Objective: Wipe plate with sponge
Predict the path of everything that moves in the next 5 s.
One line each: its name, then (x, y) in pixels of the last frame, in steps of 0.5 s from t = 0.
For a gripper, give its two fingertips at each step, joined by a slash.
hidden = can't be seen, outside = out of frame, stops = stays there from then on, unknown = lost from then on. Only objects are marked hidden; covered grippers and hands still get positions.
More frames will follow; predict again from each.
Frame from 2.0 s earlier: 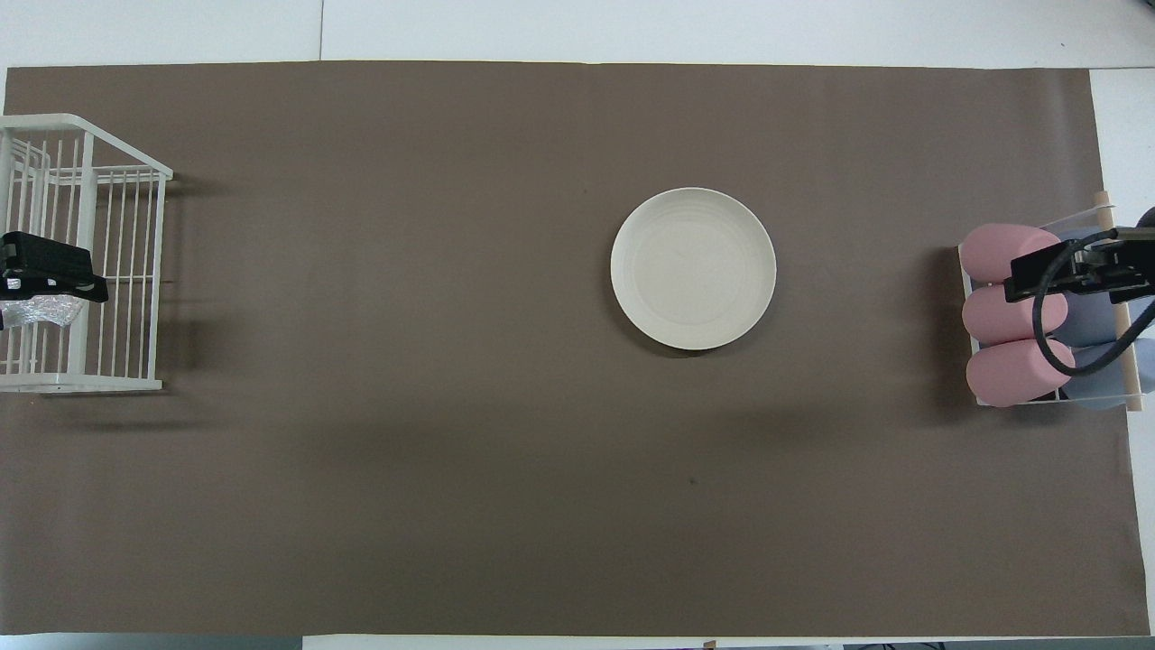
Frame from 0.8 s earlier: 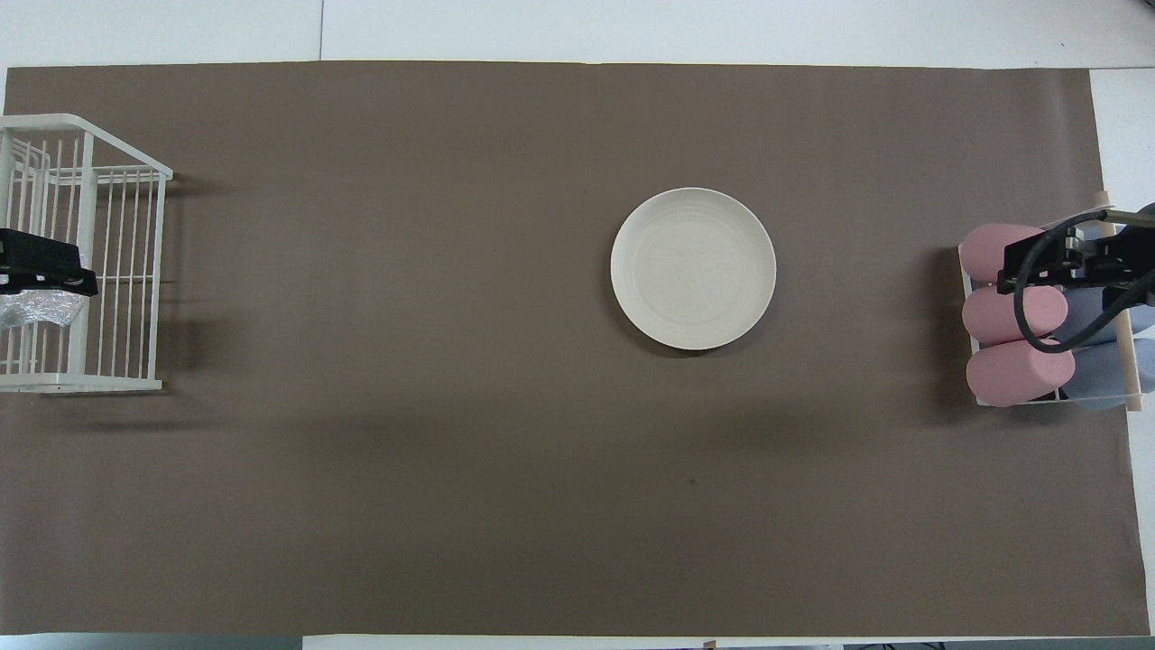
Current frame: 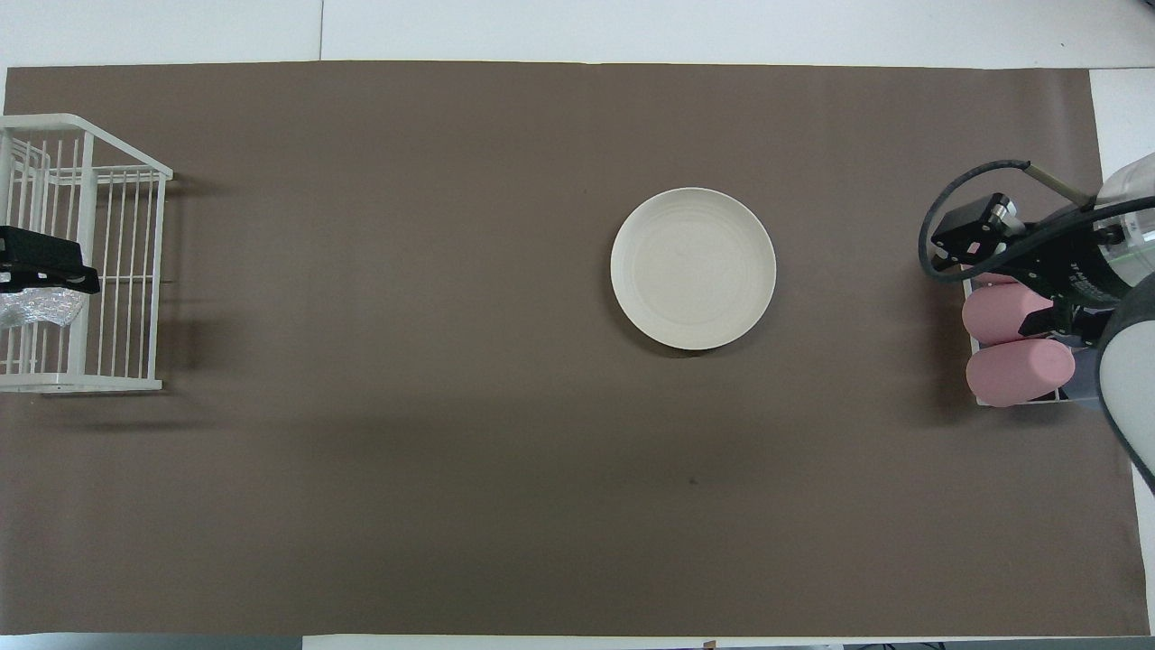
silver mesh sponge: (40, 309) (40, 309) (40, 309) hidden hidden hidden hidden hidden (96, 289) (183, 266) (294, 290)
robot's left gripper: (85, 282)/outside (82, 282)/outside (129, 294)/(16, 307) (145, 281)/(38, 271) (117, 278)/(18, 269) (90, 280)/(9, 274) (53, 282)/(50, 282) (36, 261)/(33, 261) (66, 247)/(62, 248) (149, 230)/(147, 232) (250, 262)/(249, 264)
robot's right gripper: (1015, 324)/(930, 267) (947, 348)/(890, 264) (901, 362)/(847, 275) (896, 363)/(845, 274) (845, 382)/(804, 289) (828, 391)/(790, 295) (820, 395)/(784, 298) (810, 399)/(774, 303) (805, 403)/(768, 306) (805, 403)/(768, 306) (765, 395)/(743, 294)

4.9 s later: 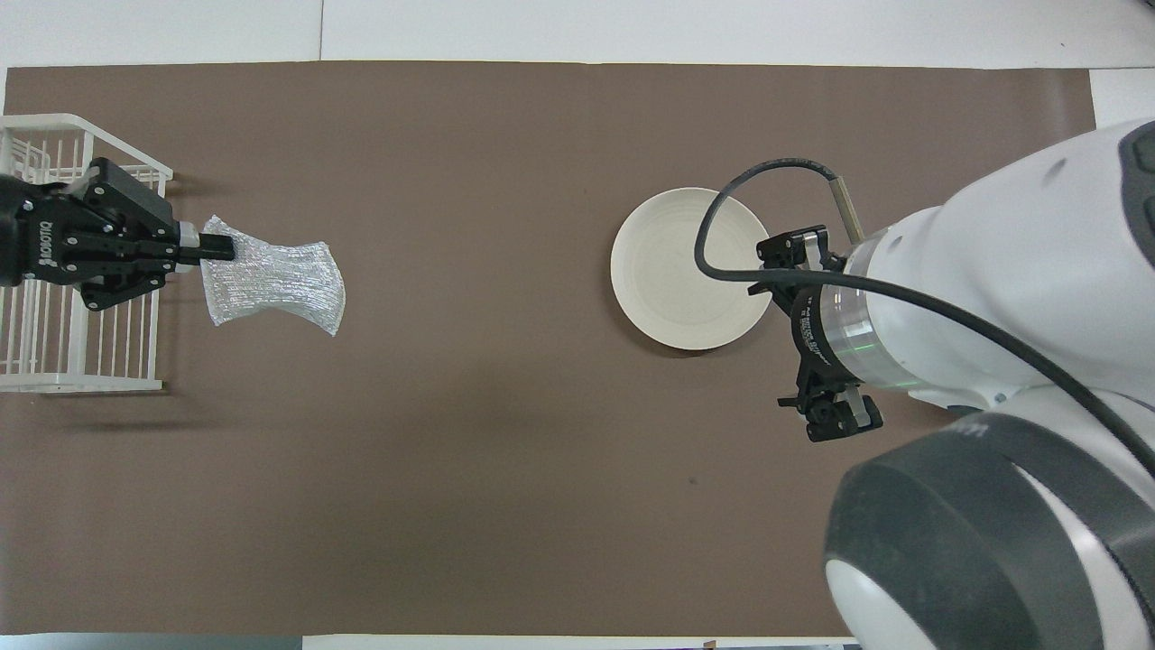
silver mesh sponge: (272, 280) (459, 369) (510, 404) (531, 423) (527, 429) (522, 436) (522, 438) (565, 396) (617, 349) (661, 313) (712, 295)
robot's left gripper: (234, 253)/(233, 255) (419, 354)/(419, 355) (486, 402)/(486, 403) (490, 410)/(490, 411) (489, 414)/(489, 415) (489, 418)/(489, 419) (491, 421)/(491, 424) (466, 417)/(459, 442) (388, 418)/(364, 441) (289, 391)/(241, 408) (208, 348)/(135, 354)
robot's right gripper: (775, 395)/(749, 294) (680, 399)/(678, 294) (563, 483)/(554, 383) (556, 508)/(539, 413) (549, 485)/(531, 396) (539, 452)/(532, 424) (535, 441)/(534, 433) (572, 408)/(569, 401) (649, 311)/(647, 305) (679, 305)/(677, 301) (722, 285)/(719, 281)

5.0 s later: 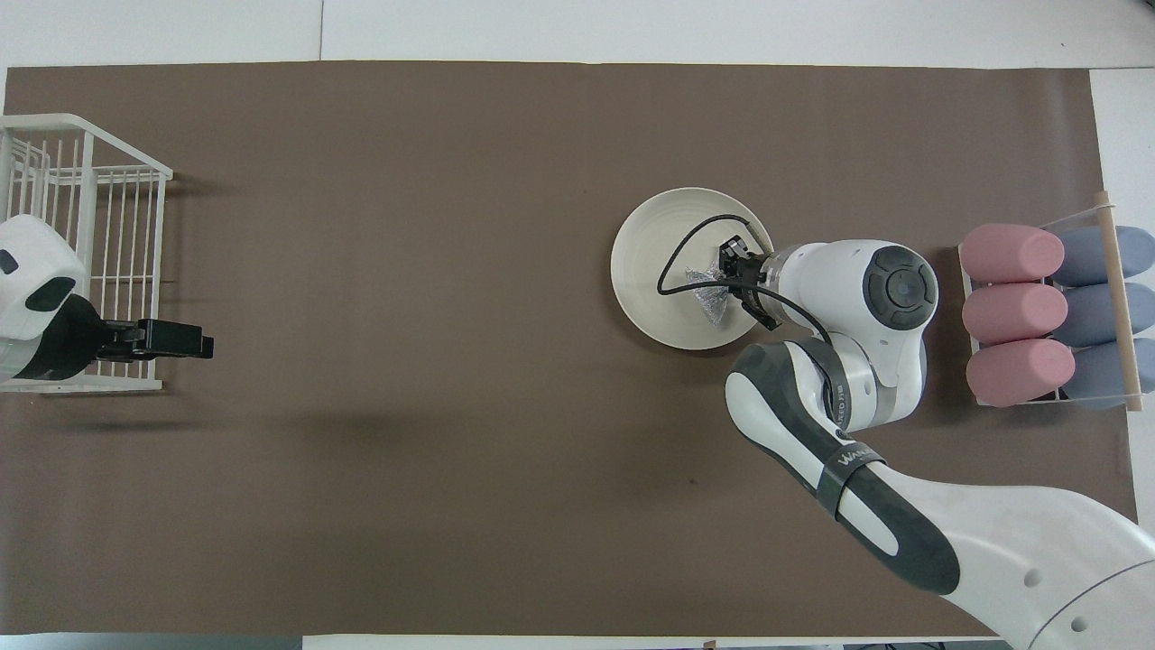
silver mesh sponge: (713, 294) (690, 302) (701, 295) (672, 306) (633, 318) (625, 313) (514, 362) (481, 371) stops
robot's left gripper: (206, 348)/(133, 353) (192, 341)/(114, 344) (191, 341)/(113, 344) (191, 341)/(113, 345) (187, 341)/(109, 346) (225, 327)/(172, 353) (280, 300)/(265, 343) (367, 318)/(360, 355) (431, 370)/(413, 390) (444, 381)/(438, 387) (441, 385)/(440, 386)
robot's right gripper: (721, 285)/(719, 281) (657, 311)/(655, 306) (735, 275)/(732, 271) (657, 306)/(655, 302) (647, 309)/(645, 305) (645, 308)/(642, 301) (532, 383)/(531, 375) (490, 392)/(488, 384) (491, 389)/(490, 381) (494, 387)/(493, 379) (506, 393)/(501, 359)

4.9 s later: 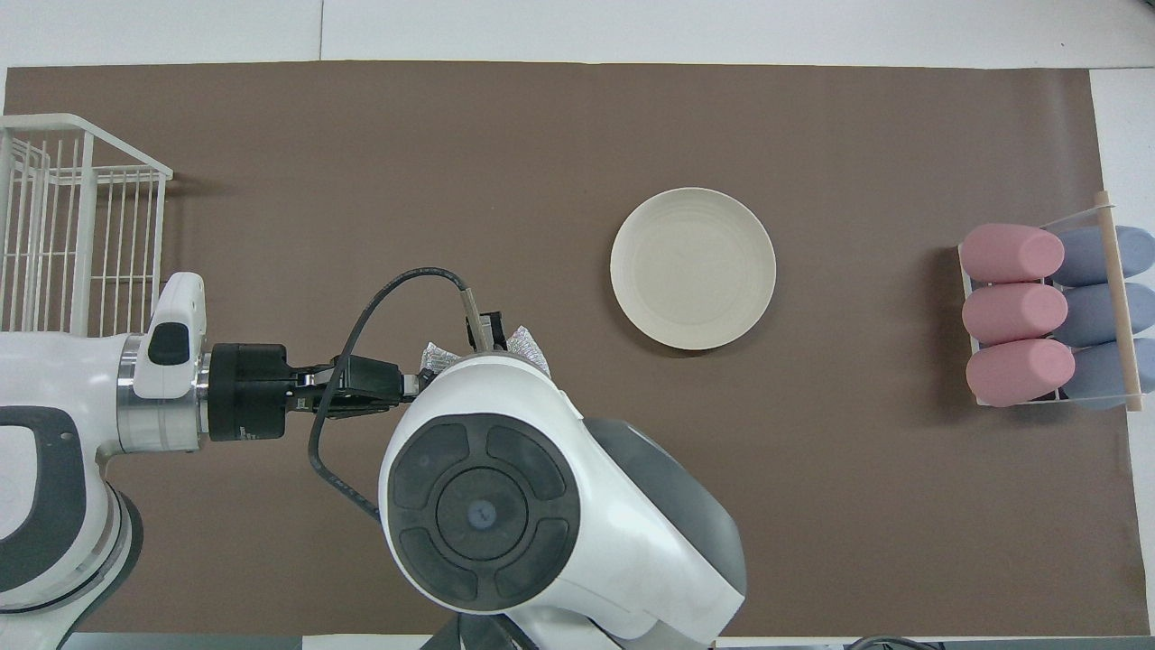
silver mesh sponge: (485, 368) (441, 375) (370, 397) (271, 400) (157, 372) (23, 343) hidden (47, 318) (47, 315) (49, 307) hidden
robot's left gripper: (441, 385)/(441, 386) (423, 378)/(422, 379) (322, 392)/(322, 393) (253, 410)/(251, 410) (131, 360)/(128, 360) (10, 321)/(7, 321) outside (36, 311)/(33, 311) (64, 303)/(60, 303) (93, 294)/(36, 300) (125, 276)/(29, 290)
robot's right gripper: (501, 393)/(497, 367) (721, 354)/(664, 272) (984, 273)/(888, 238) (1041, 290)/(940, 283) (1077, 315)/(975, 314) (1082, 311)/(980, 313) stops

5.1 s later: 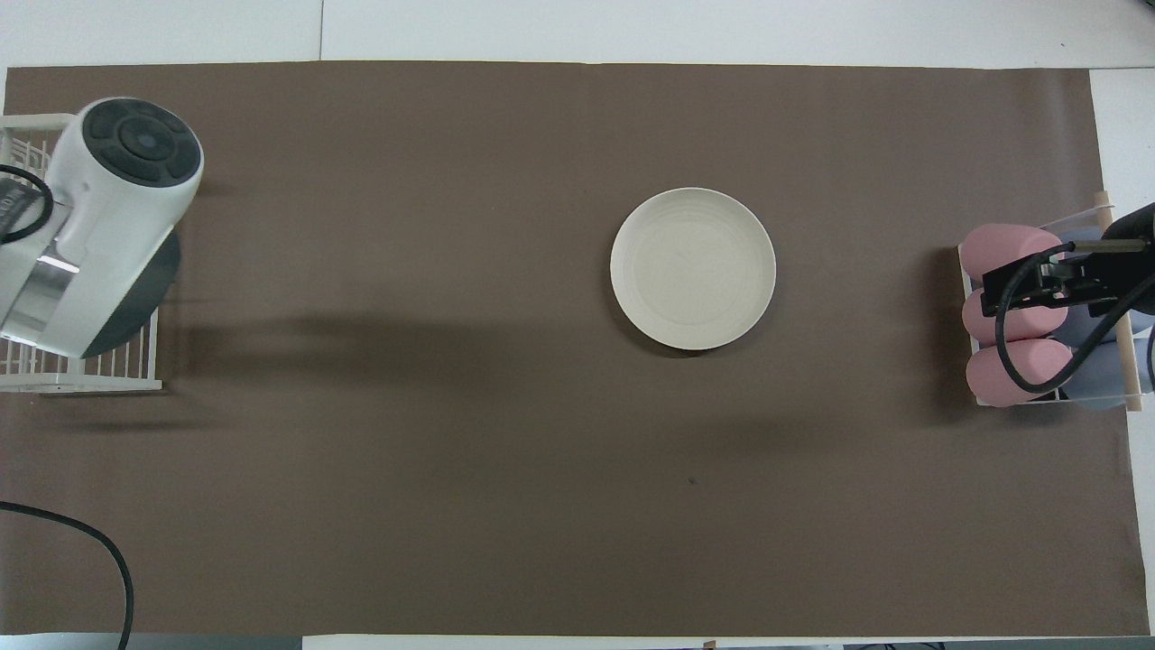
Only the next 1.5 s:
robot's left gripper: (120, 262)/(19, 277) (103, 252)/(1, 284) (114, 315)/(13, 341) (129, 294)/(34, 319)

